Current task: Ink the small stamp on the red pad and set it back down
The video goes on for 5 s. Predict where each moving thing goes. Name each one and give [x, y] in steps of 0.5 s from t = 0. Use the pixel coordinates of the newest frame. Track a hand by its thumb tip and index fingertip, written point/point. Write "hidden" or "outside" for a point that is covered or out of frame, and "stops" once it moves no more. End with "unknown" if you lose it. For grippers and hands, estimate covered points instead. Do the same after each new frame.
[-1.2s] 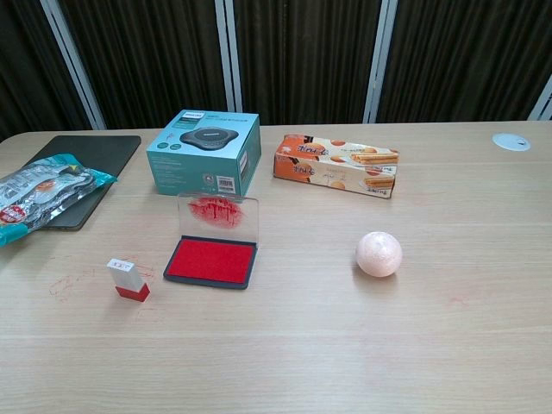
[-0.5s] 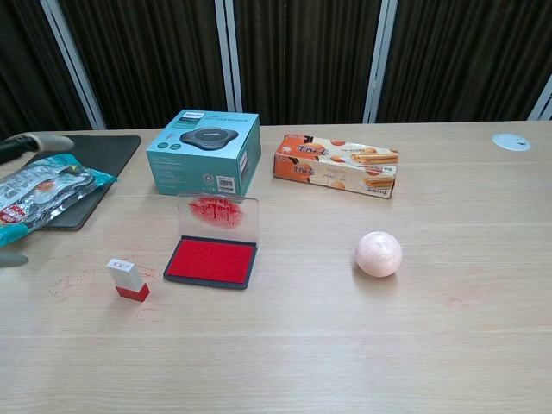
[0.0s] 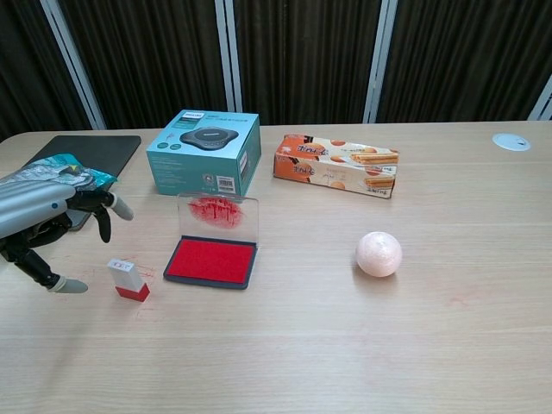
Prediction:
small white and red stamp: [129, 280] [129, 280] [129, 280] [129, 280] [132, 276] [151, 255] [188, 239] [205, 248] [207, 253] [206, 252] [185, 240]
five-fingered robot hand: [85, 288]/[131, 216] [102, 280]/[133, 243] [114, 284]/[138, 255] [119, 280]/[133, 262] [124, 274]/[130, 262] [143, 252]/[149, 240] [184, 233]/[189, 221] [205, 240]/[207, 230] [210, 248]/[212, 236] [208, 247]/[211, 235] [187, 234]/[189, 222]

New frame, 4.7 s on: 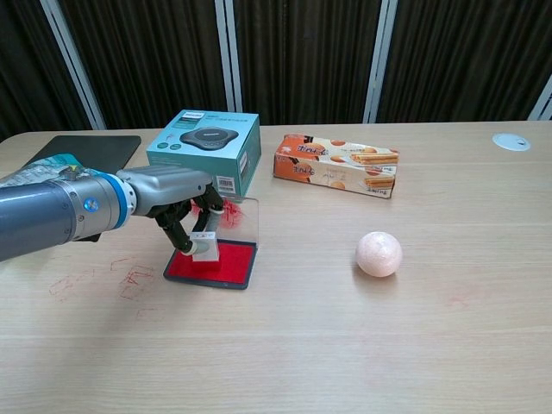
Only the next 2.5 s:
small white and red stamp: [205, 252] [172, 232] [142, 265] [151, 279] stops
five-fingered robot hand: [207, 247]/[210, 235] [173, 225]/[175, 213] [140, 260]/[144, 248] [146, 274]/[151, 261] [145, 273]/[164, 254] [109, 214]/[136, 176]

